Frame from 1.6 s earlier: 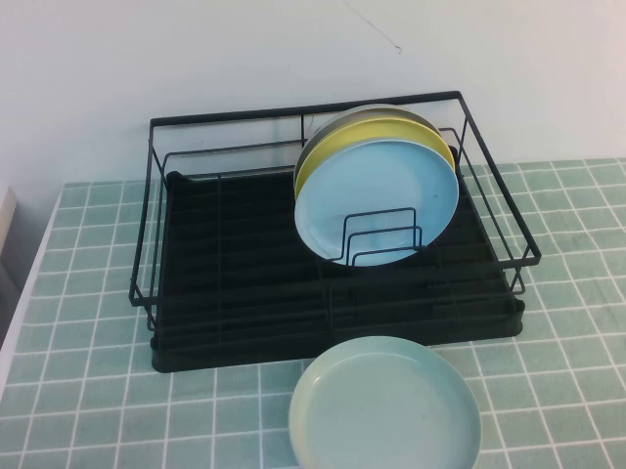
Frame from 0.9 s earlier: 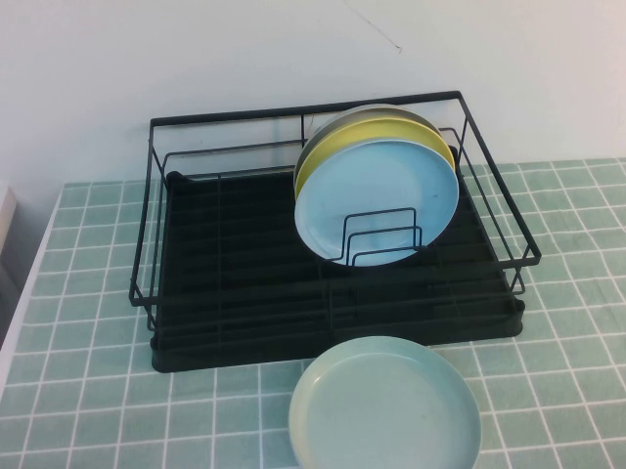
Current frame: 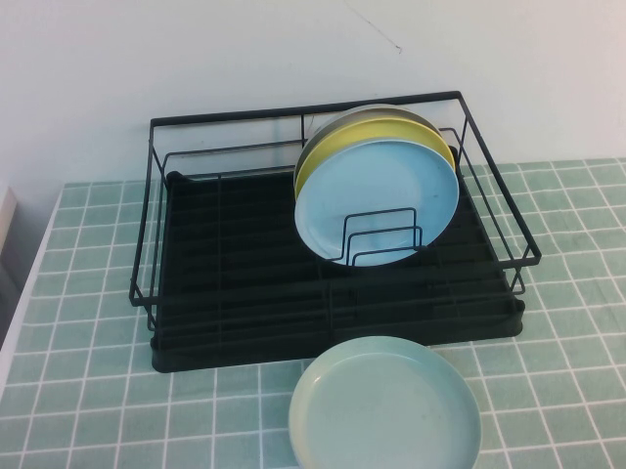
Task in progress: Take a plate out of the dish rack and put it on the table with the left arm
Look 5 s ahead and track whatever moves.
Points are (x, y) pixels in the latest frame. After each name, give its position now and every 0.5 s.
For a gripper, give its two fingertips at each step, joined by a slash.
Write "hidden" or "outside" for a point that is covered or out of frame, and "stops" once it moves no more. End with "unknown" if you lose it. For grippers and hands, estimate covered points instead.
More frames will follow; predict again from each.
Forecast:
robot's left gripper: outside outside outside outside outside outside (119, 237)/(119, 237) (186, 191)/(186, 191) (286, 167)/(286, 167) (332, 142)/(356, 174) (332, 152)/(357, 184)

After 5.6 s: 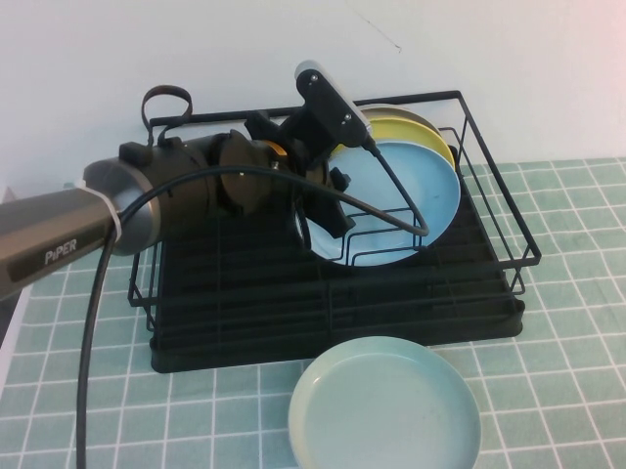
light blue plate: (379, 203) (388, 151) (416, 153) (403, 232) (391, 310) (379, 389) (382, 405) (384, 413) stops
robot's left gripper: (337, 166)/(352, 182) (340, 116)/(344, 121) (313, 127)/(319, 131) (301, 296)/(308, 296) (285, 392)/(291, 391) (300, 409)/(306, 407) (290, 413)/(327, 401) (258, 333)/(310, 331) (116, 338)/(117, 339) (64, 339)/(64, 340) (50, 352)/(50, 352)

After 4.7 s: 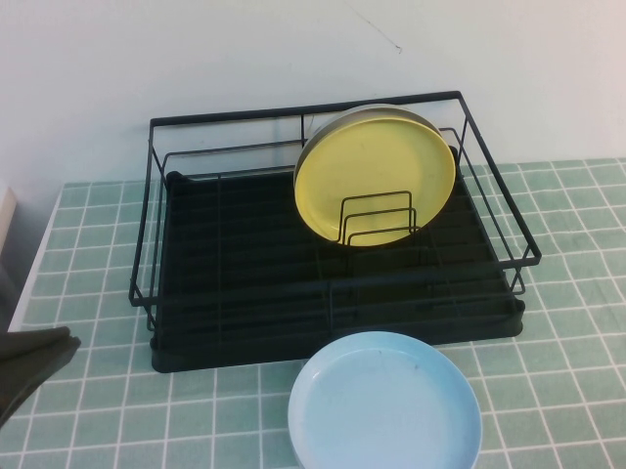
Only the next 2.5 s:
robot's left gripper: (64, 340)/(64, 340) outside outside outside outside outside

